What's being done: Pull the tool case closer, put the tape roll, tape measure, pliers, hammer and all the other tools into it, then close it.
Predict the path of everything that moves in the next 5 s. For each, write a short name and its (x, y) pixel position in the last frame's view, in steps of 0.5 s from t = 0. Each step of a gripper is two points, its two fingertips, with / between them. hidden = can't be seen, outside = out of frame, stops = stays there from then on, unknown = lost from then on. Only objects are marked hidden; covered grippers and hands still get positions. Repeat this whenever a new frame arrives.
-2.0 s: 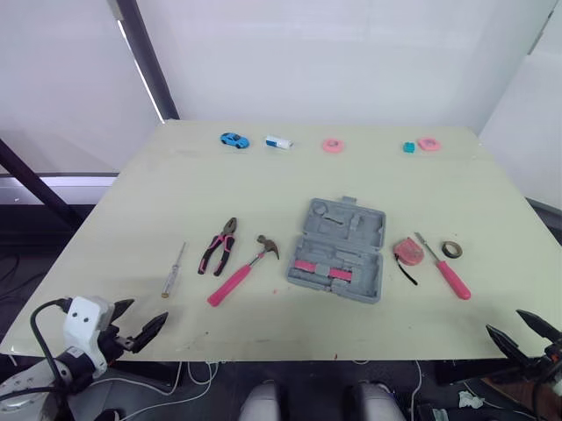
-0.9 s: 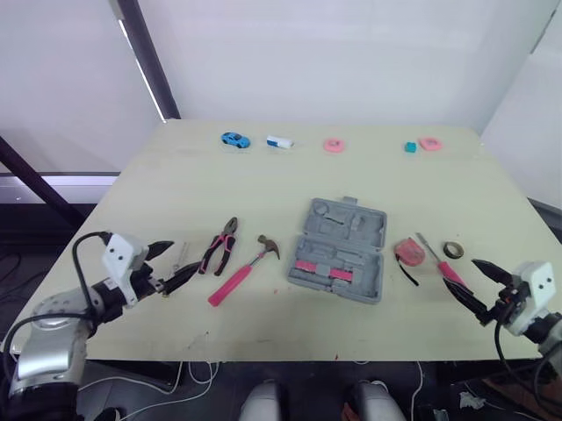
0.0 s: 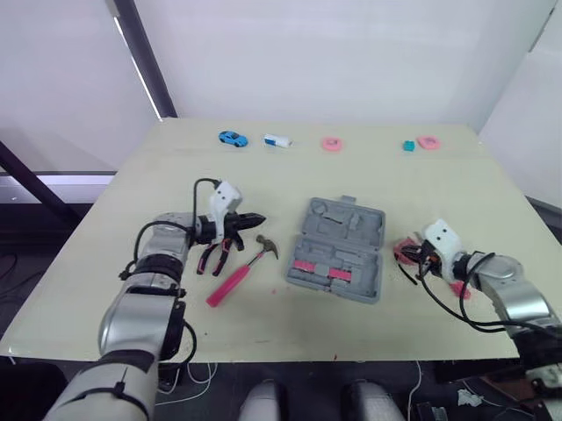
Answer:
grey tool case: (336, 251) (336, 251) (336, 251) (328, 249) (325, 251) (323, 253) (326, 262) (327, 270) (327, 273) (326, 279) (324, 289)
left gripper: (265, 217)/(265, 219) (285, 222)/(285, 225) (285, 225)/(285, 228) (284, 228)/(284, 231) (286, 232)/(286, 235) (289, 237)/(289, 240) (291, 246)/(291, 248) (289, 257)/(289, 259) (288, 261)/(288, 263) (286, 266)/(286, 269) (284, 275)/(284, 278)
right gripper: (400, 252)/(402, 249) (386, 253)/(387, 252) (374, 250)/(375, 248) (367, 247)/(368, 246) (364, 249)/(365, 247) (362, 252)/(363, 250) (365, 261)/(365, 259) (366, 266)/(366, 264) (365, 268)/(365, 266) (364, 274)/(364, 272) (364, 285)/(364, 283)

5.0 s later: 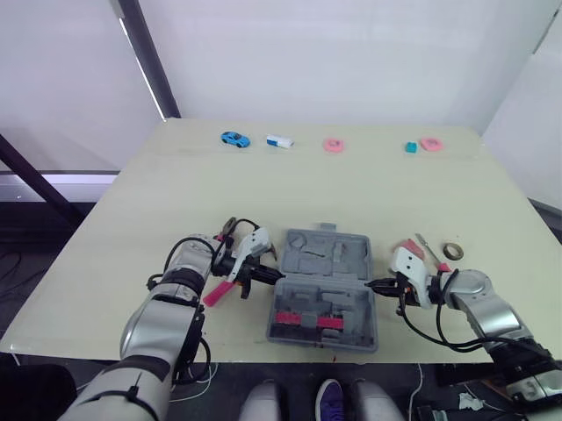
grey tool case: (324, 289) (326, 297) (328, 298) (328, 300) (328, 309) (325, 316) (324, 321) stops
left gripper: (284, 275)/(284, 278) (284, 283)/(284, 286) (284, 287)/(284, 289) (284, 289)/(284, 291) (285, 296)/(285, 299) (282, 301)/(282, 303) (280, 306)/(280, 308) stops
right gripper: (364, 285)/(364, 283) (365, 290)/(365, 289) (366, 289)/(366, 288) (367, 292)/(367, 290) (369, 299)/(369, 297) (367, 308)/(367, 306) (367, 313)/(367, 311) stops

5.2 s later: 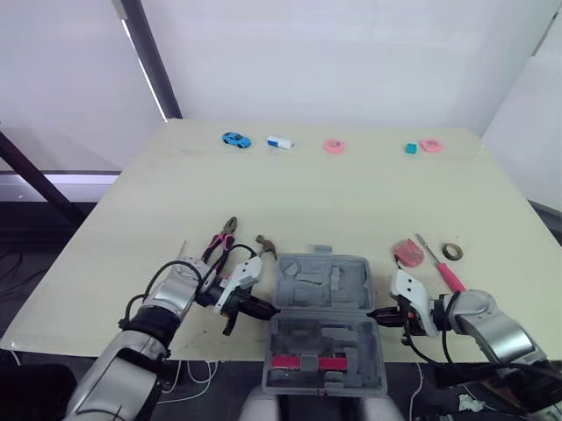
left gripper: (279, 310)/(279, 312) (276, 311)/(276, 314) (261, 308)/(261, 311) (232, 294)/(233, 297) (183, 291)/(188, 296) (164, 282)/(187, 299) (199, 265)/(222, 294) (243, 253)/(259, 293) (264, 252)/(276, 300) stops
right gripper: (366, 315)/(366, 313) (373, 314)/(373, 312) (394, 314)/(394, 311) (451, 301)/(452, 298) (502, 313)/(509, 308) (503, 328)/(529, 312) (473, 292)/(495, 266) (456, 264)/(462, 233) (461, 274)/(455, 240) (455, 275)/(448, 241) (446, 271)/(450, 242)

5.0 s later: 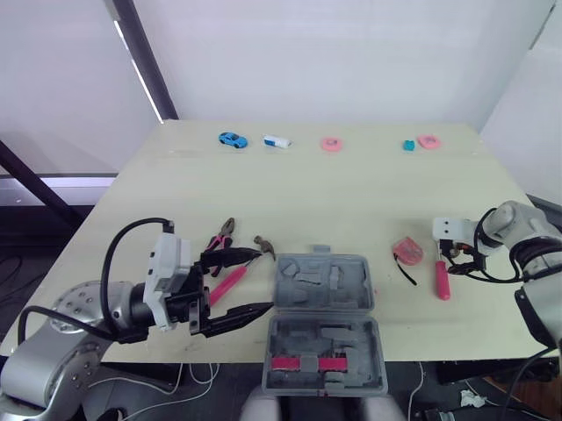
black tape roll: (452, 250) (448, 250) (426, 241) (403, 232) (351, 237) (297, 255) (281, 264) (282, 267) (282, 268) stops
left gripper: (263, 253)/(274, 303) (264, 249)/(275, 299) (260, 251)/(272, 298) (255, 252)/(270, 297) (237, 257)/(256, 295) (211, 259)/(236, 289) (202, 260)/(229, 286) (204, 262)/(231, 287) stops
right gripper: (446, 271)/(450, 242) (448, 257)/(450, 245) (427, 248)/(429, 236) (406, 239)/(408, 227) (353, 243)/(355, 232) (298, 262)/(299, 250) (282, 271)/(283, 259) (281, 273)/(283, 261) (281, 275)/(283, 260) stops

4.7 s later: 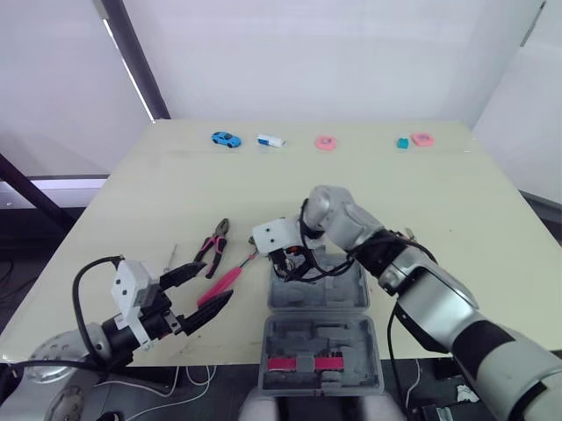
pink tape measure: hidden hidden hidden (407, 252) (407, 252) (407, 252) (407, 252) (407, 252) (407, 252) (407, 252) (407, 271)
left gripper: (207, 263)/(234, 290) (205, 263)/(232, 289) (203, 263)/(230, 289) (201, 262)/(228, 288) (176, 267)/(206, 287) (138, 288)/(172, 299) (113, 306)/(149, 314) (166, 272)/(194, 294) (226, 255)/(244, 291) (254, 256)/(263, 298) (264, 251)/(271, 297)
right gripper: (284, 282)/(283, 256) (283, 276)/(282, 258) (282, 270)/(282, 260) (280, 264)/(282, 261) (357, 253)/(361, 248) (450, 288)/(466, 281) (484, 324)/(514, 316) (435, 298)/(465, 284) (391, 280)/(418, 270) (398, 278)/(406, 274) (411, 310)/(414, 308)

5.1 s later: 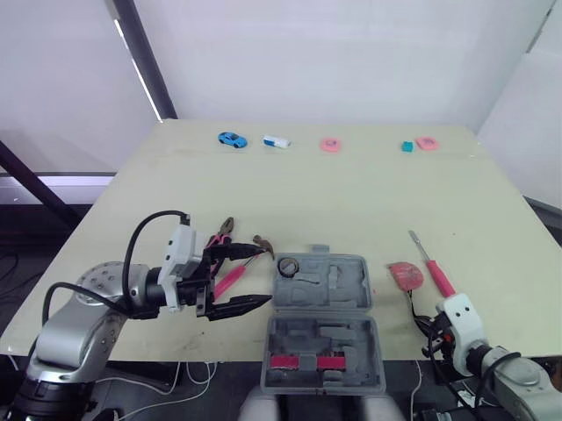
pink tape measure: (407, 276) (407, 278) (405, 277) (407, 303) (407, 319) (407, 319) (407, 319) (407, 319) (411, 316) (409, 307) (384, 273)
left gripper: (266, 250)/(272, 296) (271, 248)/(276, 296) (271, 248)/(275, 298) (272, 261)/(270, 314) (270, 262)/(268, 316) (267, 261)/(264, 313) (266, 264)/(262, 318) (264, 268)/(259, 322) (265, 273)/(257, 330) (264, 277)/(255, 335) (260, 268)/(260, 321)
right gripper: (414, 318)/(416, 316) (400, 295)/(415, 289) (407, 296)/(410, 294) (406, 329)/(408, 326) (402, 346)/(406, 342) (419, 372)/(438, 335) (413, 355)/(420, 316) (407, 339)/(402, 296) (409, 334)/(406, 296) (407, 324)/(405, 291) (383, 289)/(380, 256)

